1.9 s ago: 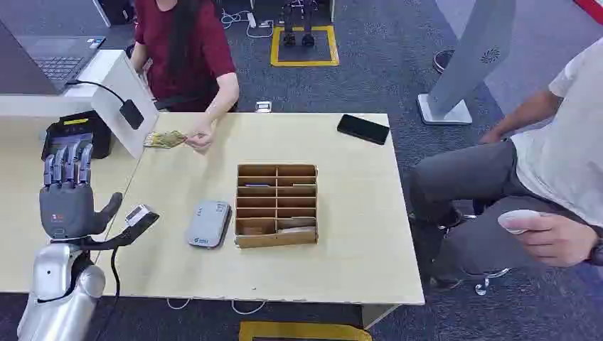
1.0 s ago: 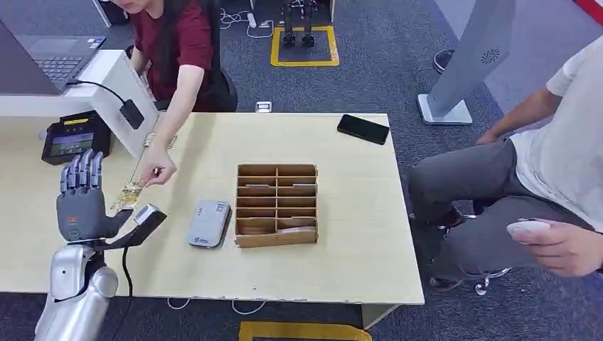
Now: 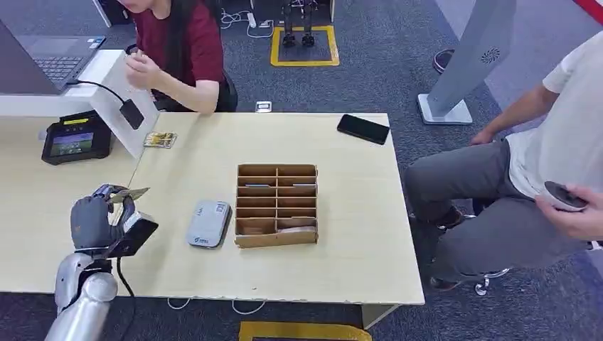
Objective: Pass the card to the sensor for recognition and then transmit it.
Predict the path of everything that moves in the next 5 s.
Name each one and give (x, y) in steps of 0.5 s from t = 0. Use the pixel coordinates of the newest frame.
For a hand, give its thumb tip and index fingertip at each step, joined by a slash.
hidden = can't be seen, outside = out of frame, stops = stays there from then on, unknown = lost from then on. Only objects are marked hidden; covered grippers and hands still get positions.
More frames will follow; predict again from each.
yellow patterned card: (129, 195) (171, 194) (188, 193) (187, 197) (185, 203) (188, 211) (192, 218) (196, 226) (193, 224) (197, 219) (186, 195)
round white and black controller: (565, 197) (538, 198) (514, 218) (512, 230) (531, 228) (528, 229) (517, 232) (507, 235) (509, 234) (538, 210) (564, 179)
robot hand: (128, 198)/(125, 189) (169, 197)/(154, 189) (187, 197)/(171, 189) (186, 200)/(174, 192) (185, 206)/(174, 198) (187, 213)/(178, 205) (191, 220)/(182, 212) (194, 227)/(187, 219) (196, 229)/(188, 214) (201, 223)/(192, 211) (186, 202)/(171, 192)
human hand (woman) on the left: (130, 58)/(127, 57) (145, 18)/(141, 9) (155, 6)/(151, 0) (158, 7)/(153, 0) (161, 9)/(155, 0) (161, 10)/(155, 0) (160, 11)/(154, 1) (159, 11)/(153, 1) (162, 13)/(154, 3) (163, 14)/(155, 4) (162, 22)/(155, 13)
human hand (man, with watch) on the right: (568, 187)/(537, 199) (537, 189)/(514, 200) (509, 209)/(493, 224) (505, 220)/(491, 237) (527, 218)/(508, 231) (523, 219)/(506, 233) (512, 222)/(499, 237) (500, 224)/(491, 242) (501, 221)/(492, 240) (536, 198)/(513, 214) (567, 170)/(534, 179)

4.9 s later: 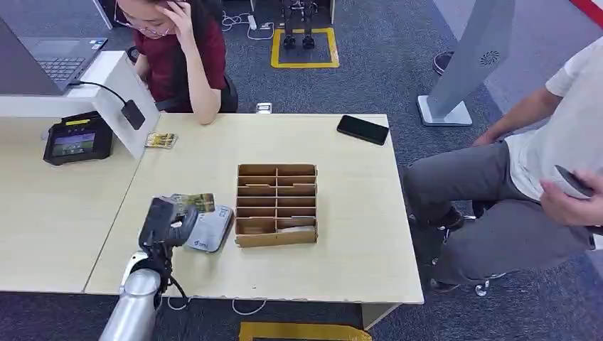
yellow patterned card: (194, 203) (153, 167) (123, 137) (136, 129) (144, 125) (156, 110) (159, 129) (159, 138) stops
round white and black controller: (574, 183) (522, 165) (482, 152) (487, 157) (517, 165) (566, 151) (584, 143) (570, 144) (538, 155) (519, 169) (516, 172)
robot hand: (194, 209)/(181, 199) (155, 173)/(134, 165) (126, 142)/(100, 135) (135, 137)/(119, 125) (143, 143)/(121, 121) (156, 165)/(119, 112) (208, 218)/(203, 161) (244, 252)/(259, 197) (260, 267)/(283, 217) (264, 269)/(288, 220) (252, 250)/(265, 196)
human hand (woman) on the left: (162, 15)/(154, 6) (161, 50)/(158, 41) (155, 85)/(157, 82) (140, 119)/(142, 134) (155, 119)/(148, 127) (154, 103)/(153, 112) (159, 124)/(153, 132) (161, 133)/(156, 140) (162, 135)/(158, 143) (163, 136)/(157, 147) (165, 136)/(157, 148)
human hand (man, with watch) on the right: (576, 172)/(543, 183) (531, 158)/(500, 165) (495, 148)/(466, 152) (501, 153)/(471, 157) (529, 160)/(500, 163) (575, 147)/(542, 148) (588, 137)/(559, 138) (573, 137)/(546, 140) (544, 148)/(519, 153) (528, 162)/(502, 169) (524, 165)/(499, 173)
human hand (man, no watch) on the left: (486, 143)/(473, 145) (494, 142)/(482, 144) (499, 141)/(488, 143) (497, 141)/(485, 144) stops

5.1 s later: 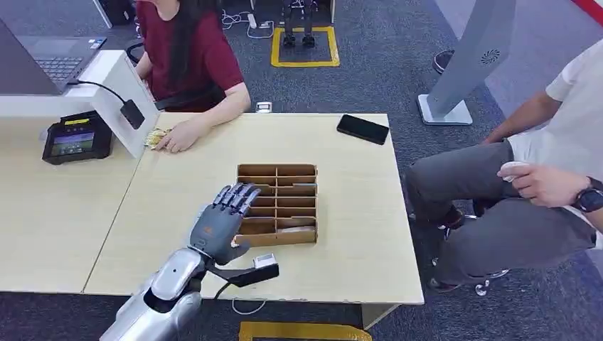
brown slotted card organizer: (276, 205) (276, 205) (276, 205) (276, 205) (276, 205) (275, 207) (275, 208) (270, 215) (269, 220) stops
golden brown card: hidden hidden hidden hidden hidden hidden hidden (253, 231) (252, 231) (252, 231) (225, 195)
round white and black controller: (515, 172) (526, 167) (539, 154) (538, 152) (531, 156) (532, 159) (532, 162) (532, 164) (546, 154) hidden hidden
robot hand: (249, 245)/(259, 190) (240, 241)/(249, 190) (239, 242)/(245, 190) (251, 248)/(260, 194) (254, 249)/(264, 195) (254, 245)/(262, 204) (254, 241)/(260, 213) (253, 235)/(259, 225) (253, 234)/(257, 225) (253, 234)/(258, 225) (222, 193)/(226, 184)
human hand (man, with watch) on the right: (524, 166)/(498, 173) (532, 160)/(507, 167) (545, 147)/(519, 152) (544, 145)/(518, 149) (539, 151)/(513, 154) (539, 153)/(513, 158) (540, 156)/(514, 161) (540, 158)/(514, 165) (556, 150)/(529, 155) outside outside

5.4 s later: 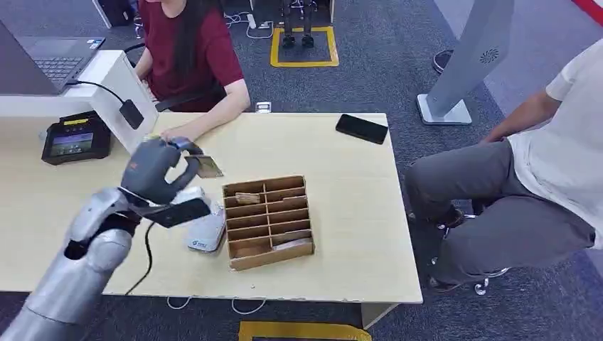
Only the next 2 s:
golden brown card: (204, 166) (102, 67) (116, 97) (132, 119) (141, 130)
round white and black controller: hidden (595, 155) (542, 172) (521, 183) (540, 212)
robot hand: (196, 161)/(201, 152) (82, 58)/(90, 46) (106, 93)/(110, 83) (130, 120)/(130, 110) (142, 132)/(139, 121)
human hand (woman) on the left: (163, 135)/(157, 146) (156, 132)/(152, 143) (142, 102)/(140, 114) (145, 106)/(142, 119) (154, 122)/(149, 135)
human hand (man, with watch) on the right: outside (601, 147)/(586, 156) (555, 161)/(527, 177) (540, 171)/(506, 187) (540, 198)/(527, 218)

